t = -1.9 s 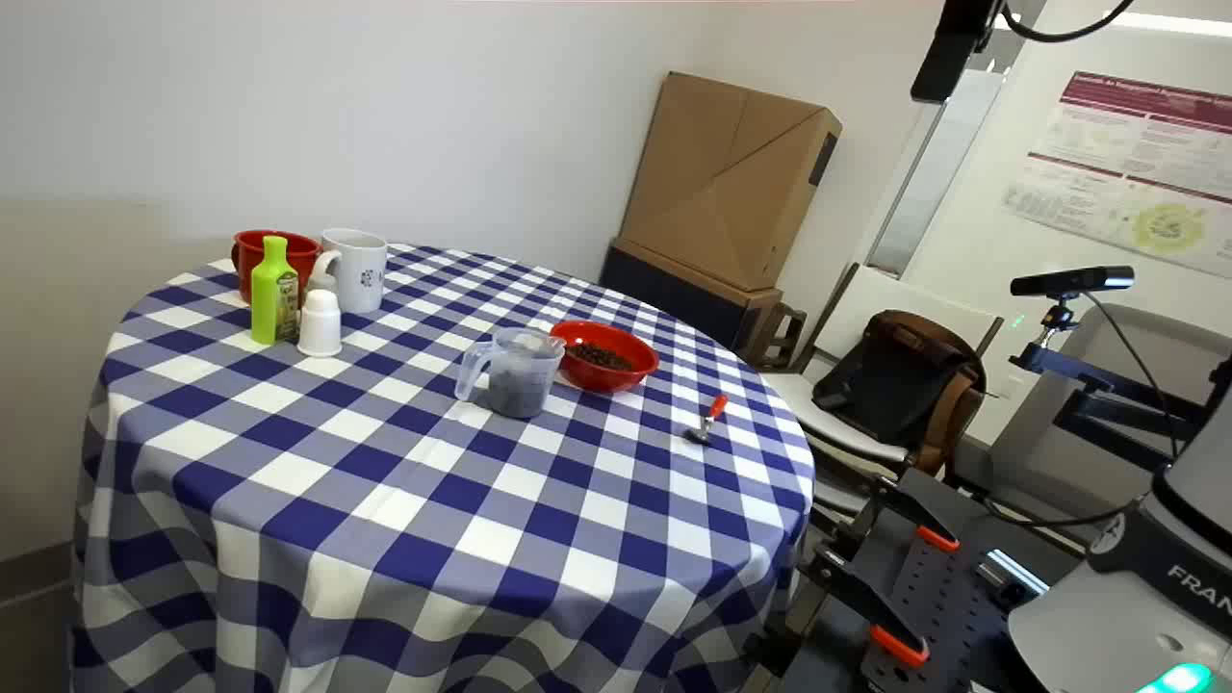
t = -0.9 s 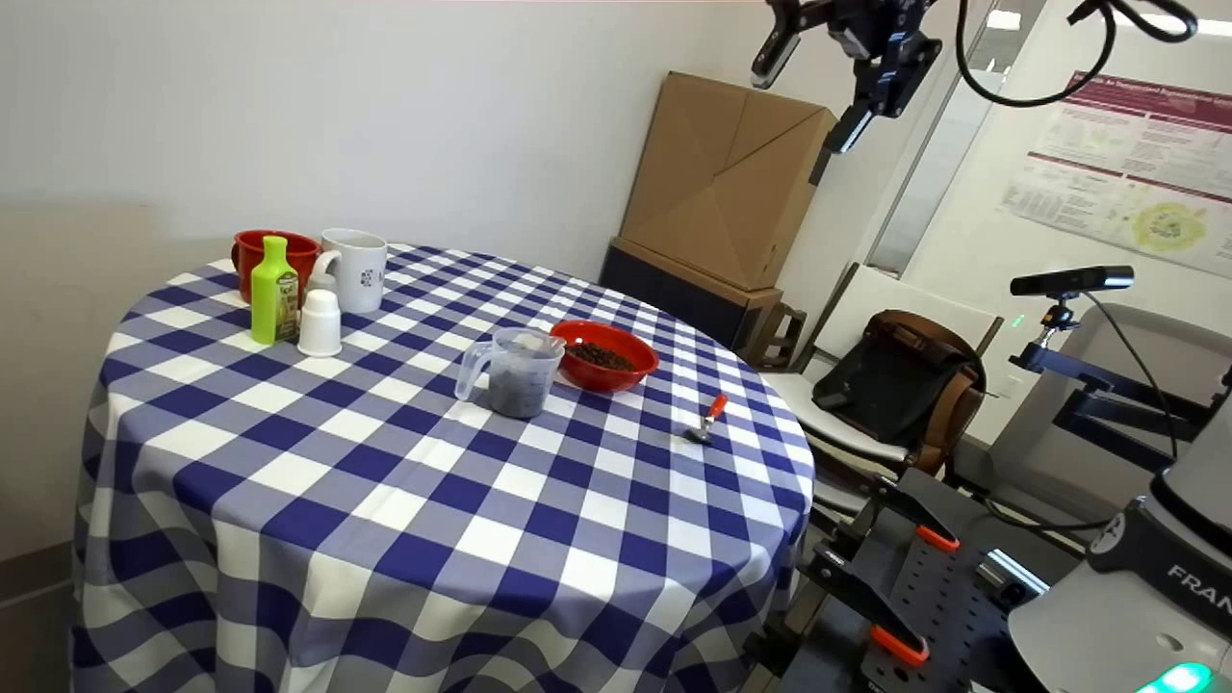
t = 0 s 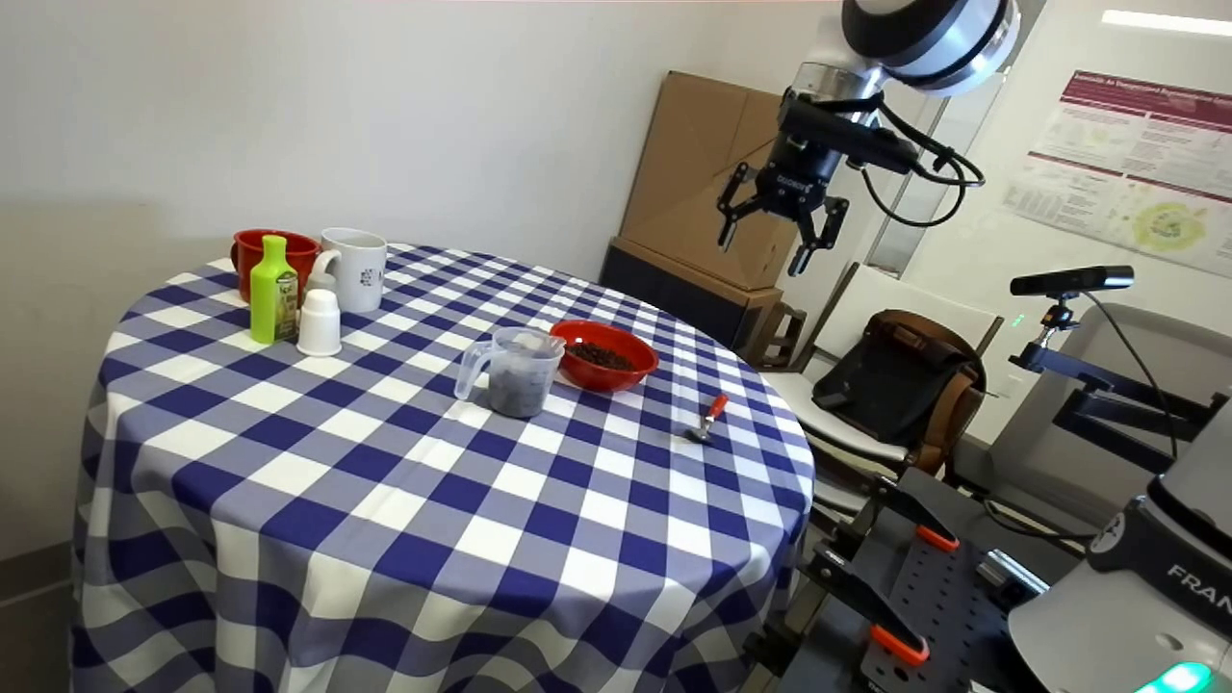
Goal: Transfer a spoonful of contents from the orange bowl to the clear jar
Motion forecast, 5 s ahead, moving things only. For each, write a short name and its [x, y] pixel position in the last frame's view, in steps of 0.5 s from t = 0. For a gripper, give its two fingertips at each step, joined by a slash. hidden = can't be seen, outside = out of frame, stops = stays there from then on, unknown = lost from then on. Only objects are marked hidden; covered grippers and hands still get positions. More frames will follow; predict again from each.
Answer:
gripper: [786, 274]/[723, 252] [791, 317]/[731, 298] [783, 344]/[726, 330] [759, 364]/[706, 349] [740, 387]/[688, 373] [740, 415]/[696, 405] [725, 420]/[711, 417] [734, 418]/[694, 410] [740, 416]/[686, 404] [738, 399]/[689, 385] [749, 401]/[699, 387]

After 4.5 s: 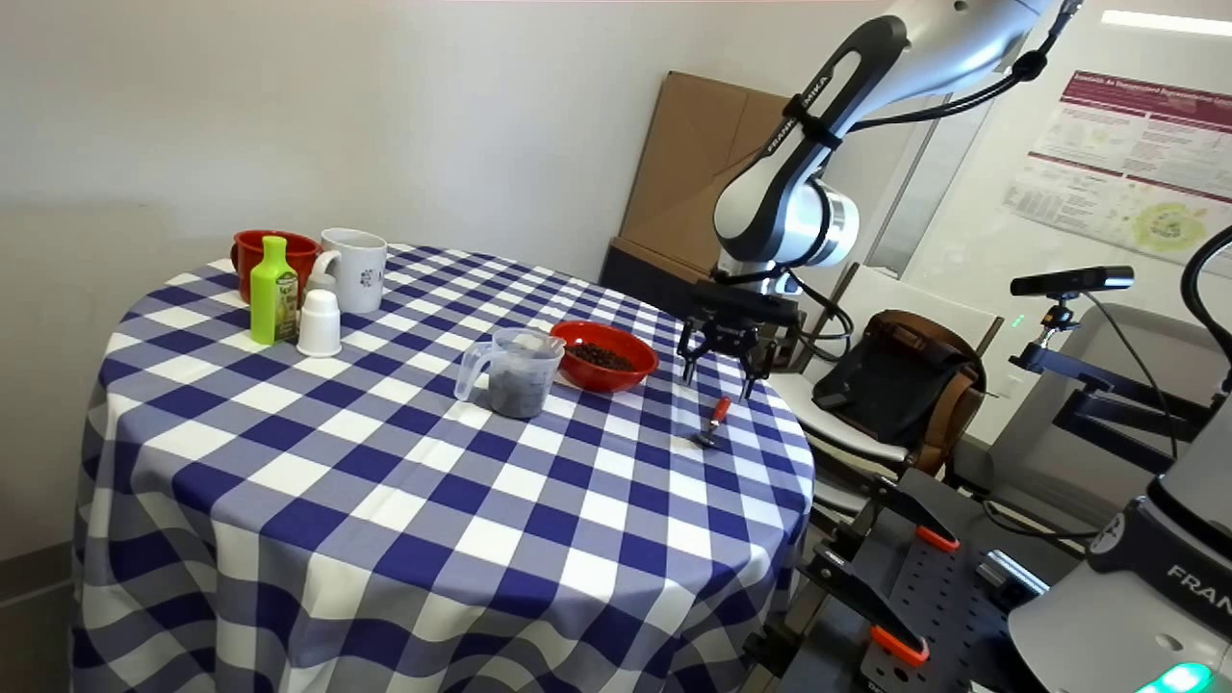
spoon with orange handle: [712, 423] [712, 423] [712, 423] [712, 423] [711, 422] [697, 398] [677, 328] [659, 287] [629, 275] [617, 301] [616, 314]
gripper: [738, 398]/[689, 384] [750, 402]/[700, 388] [753, 402]/[711, 390] [744, 408]/[714, 399] [729, 403]/[717, 399] [710, 381]/[699, 378] [688, 311]/[676, 308] [670, 255]/[659, 252] [641, 228]/[630, 226] [629, 238]/[617, 236] [631, 240]/[620, 238]

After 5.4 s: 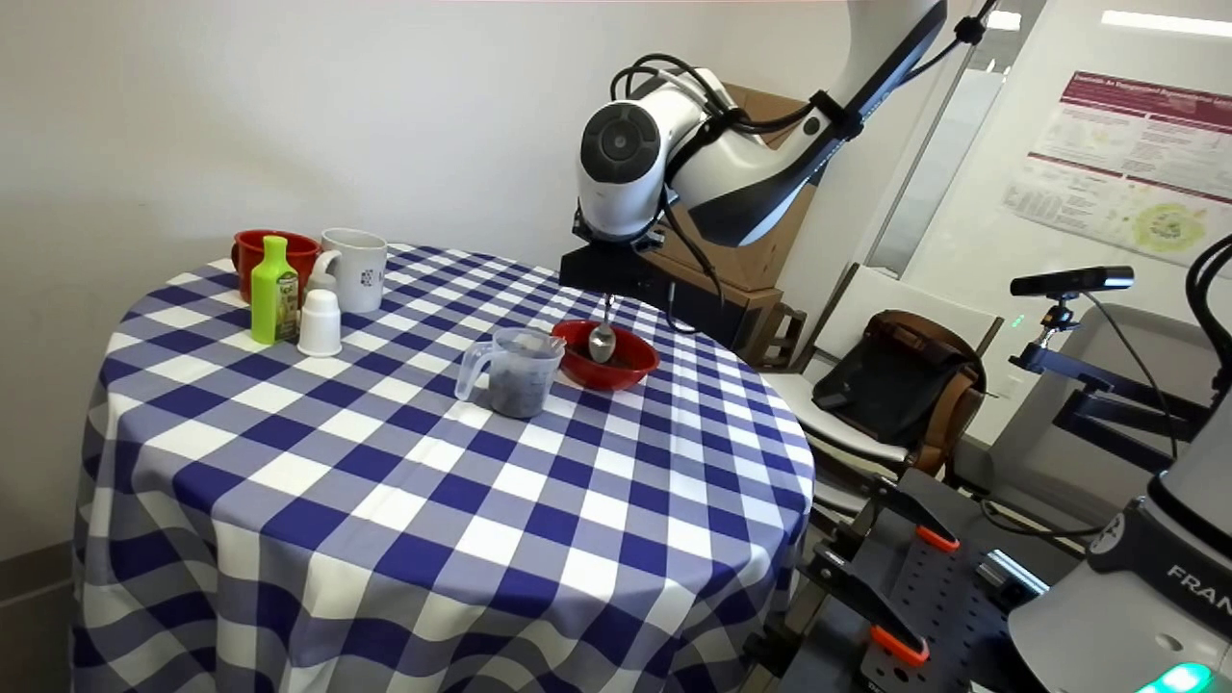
spoon with orange handle: [606, 323] [596, 329] [605, 338] [619, 347] [636, 351] stops
gripper: [620, 247]/[608, 245] [608, 259]/[596, 257] [615, 276]/[603, 274] [636, 293]/[625, 290] [663, 310]/[653, 307] [670, 317]/[660, 313] [667, 325]/[657, 321] [666, 330]/[657, 325] [666, 332]/[657, 327] [663, 329]/[654, 324] [677, 327]/[669, 322]

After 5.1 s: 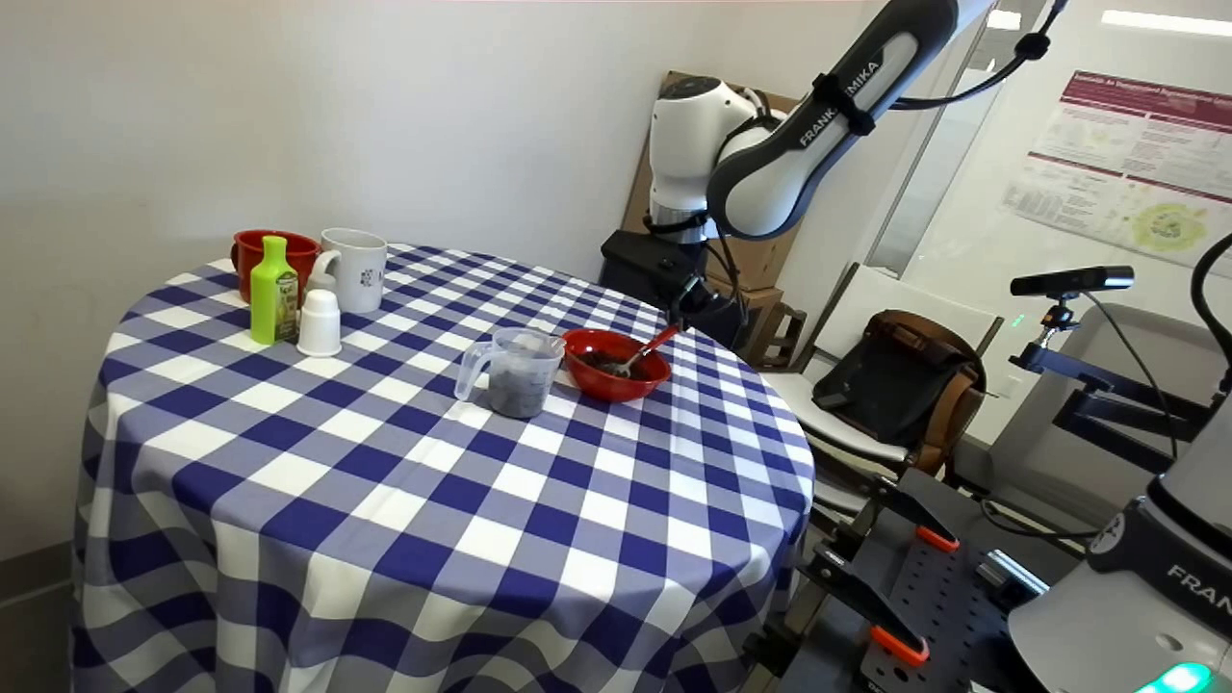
spoon with orange handle: [637, 352] [628, 341] [614, 314] [590, 299] [564, 287] [542, 278] stops
gripper: [680, 327]/[672, 322] [676, 317]/[667, 311] [663, 293]/[654, 287] [638, 264]/[629, 257] [608, 250]/[598, 244] [591, 250]/[581, 243] [586, 250]/[574, 244] [575, 247]/[563, 241] [573, 238]/[561, 233] [564, 233]/[551, 228] [562, 228]/[549, 223]

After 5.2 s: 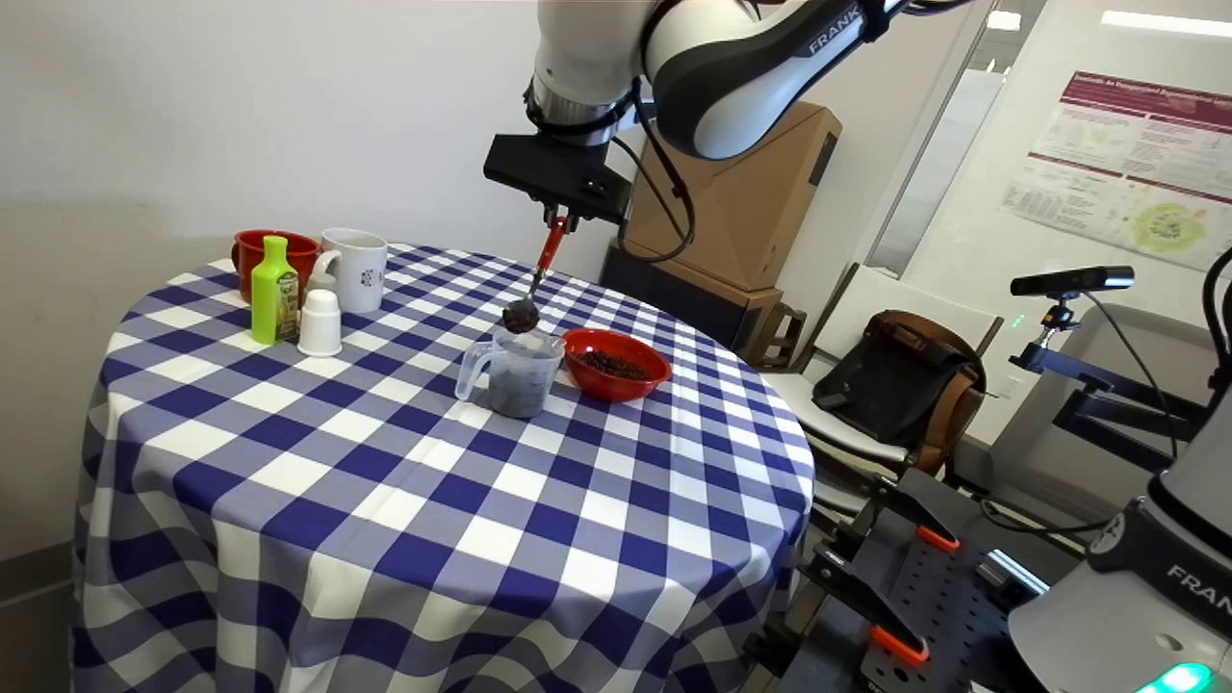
spoon with orange handle: [537, 275] [532, 269] [531, 263] [534, 262] [535, 262] [536, 258] [538, 251] [543, 240] [551, 227] [574, 233] [665, 252]
gripper: [563, 226]/[550, 221] [555, 216]/[541, 211] [553, 204]/[539, 199] [555, 201]/[541, 197] [549, 198]/[535, 194] [552, 184]/[538, 180] [556, 164]/[541, 160] [560, 165]/[546, 160] [573, 147]/[559, 142] [598, 181]/[586, 175] [702, 218]/[691, 212]

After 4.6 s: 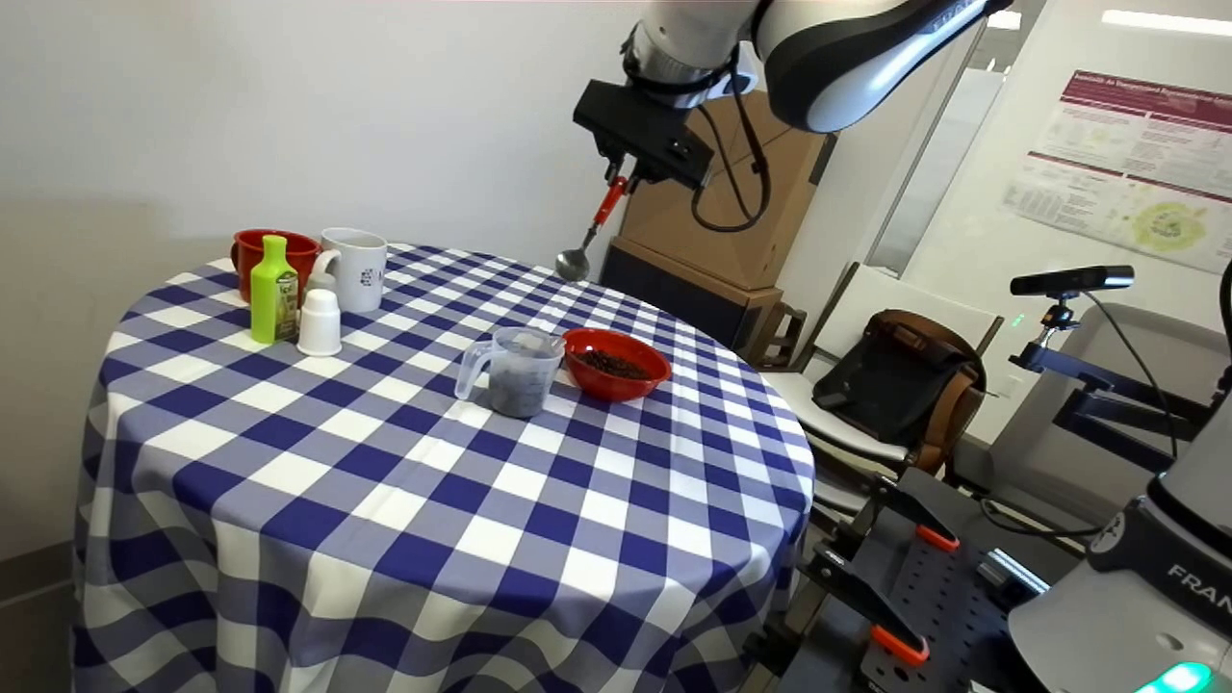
spoon with orange handle: [591, 231] [679, 260] [706, 318] [727, 367] [737, 399] [742, 423] [737, 436] [730, 447] [724, 456] stops
gripper: [621, 187]/[609, 180] [710, 233]/[700, 226] [734, 296]/[722, 290] [755, 348]/[742, 343] [744, 375]/[732, 371] [762, 400]/[750, 396] [740, 405]/[728, 402] [739, 427]/[727, 423] [731, 418]/[689, 405] [726, 325]/[665, 304] [749, 245]/[691, 227]

